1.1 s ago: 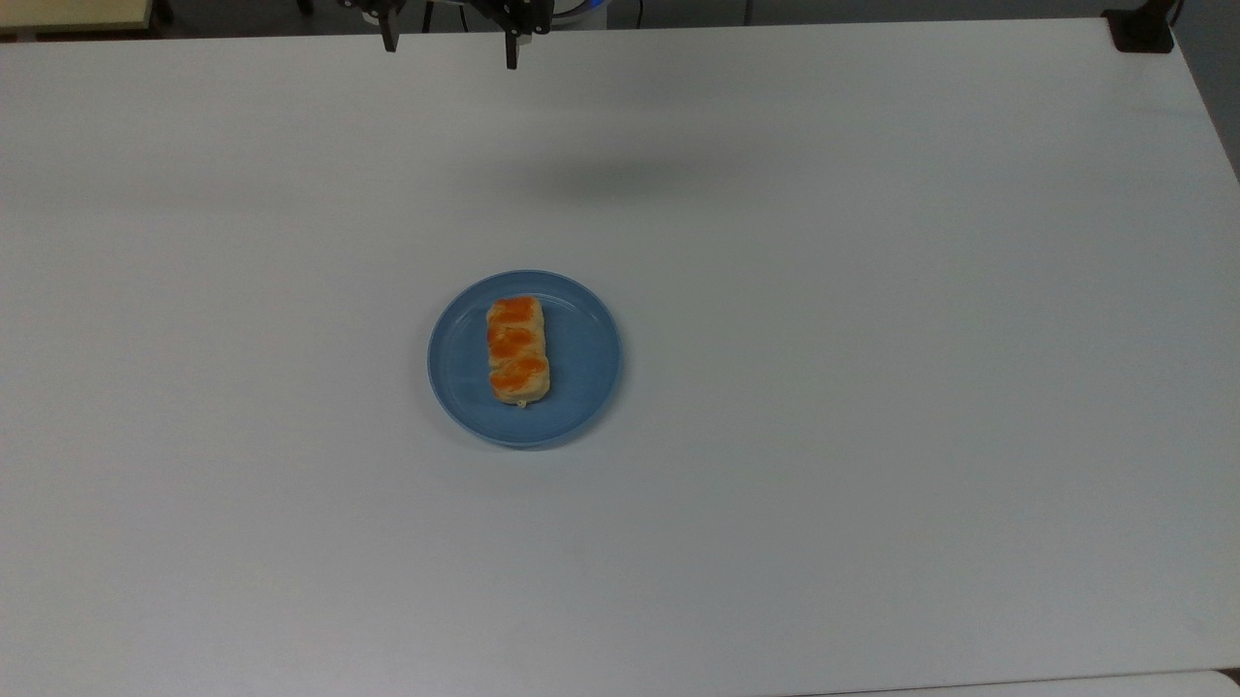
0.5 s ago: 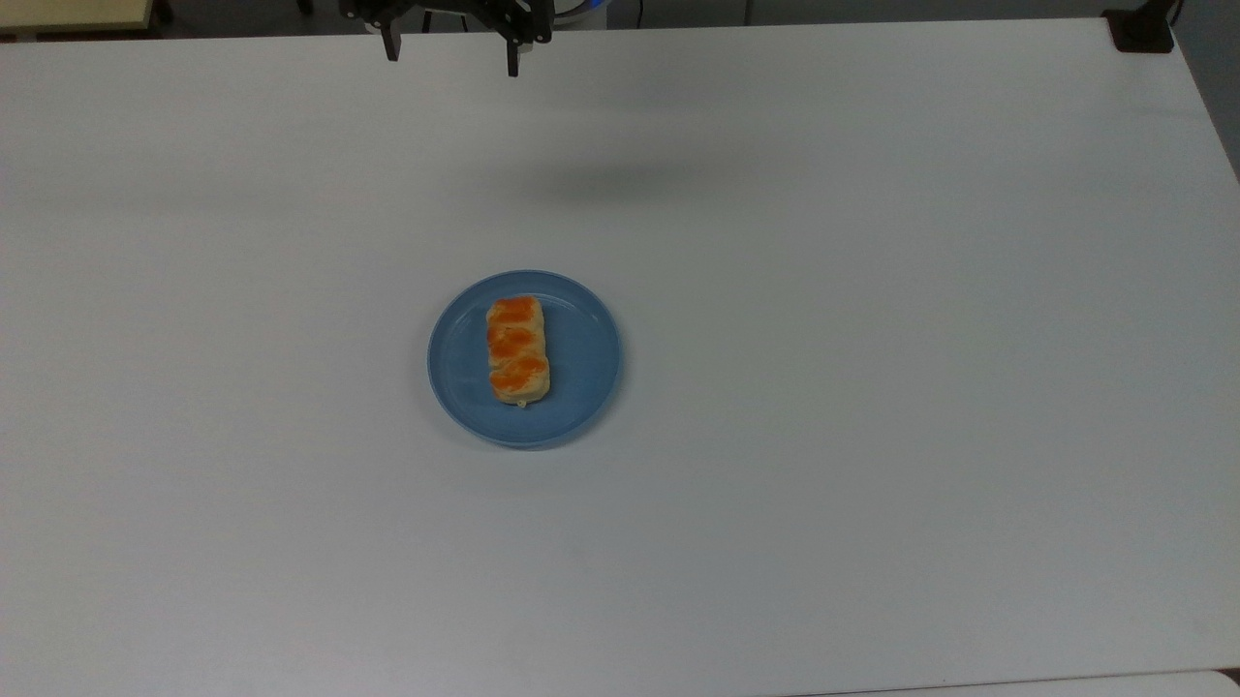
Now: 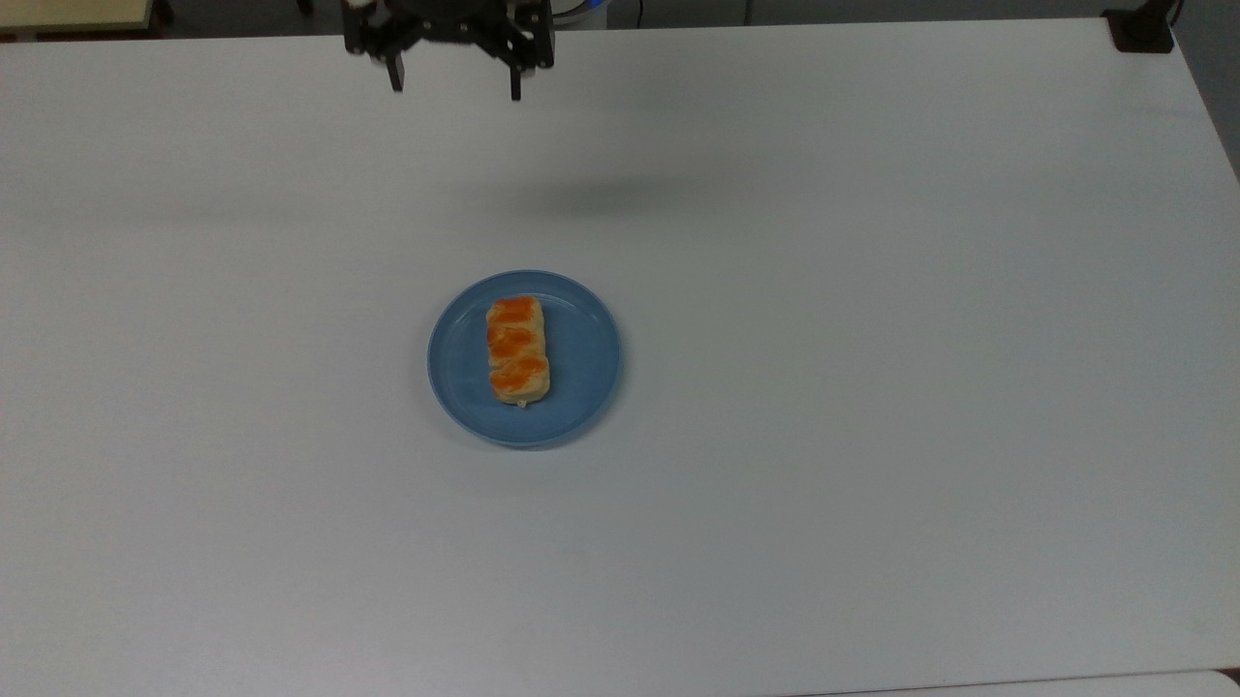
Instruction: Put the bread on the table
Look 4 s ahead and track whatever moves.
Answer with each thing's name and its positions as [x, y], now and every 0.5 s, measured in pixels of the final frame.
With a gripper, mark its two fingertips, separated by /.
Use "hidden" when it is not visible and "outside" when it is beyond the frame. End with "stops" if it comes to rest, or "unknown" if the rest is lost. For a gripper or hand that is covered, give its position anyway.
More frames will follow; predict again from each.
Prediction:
golden bread loaf: [517, 350] [517, 350] [517, 350] [514, 350] [496, 350] [376, 325] [289, 337] [273, 352] [273, 352]
gripper: [405, 88]/[511, 95] [411, 244]/[506, 247] [455, 325]/[542, 331] [485, 353]/[569, 360] [498, 363]/[536, 366] [363, 332]/[400, 335] [250, 356]/[297, 357] [242, 345]/[335, 354] [380, 215]/[482, 234]

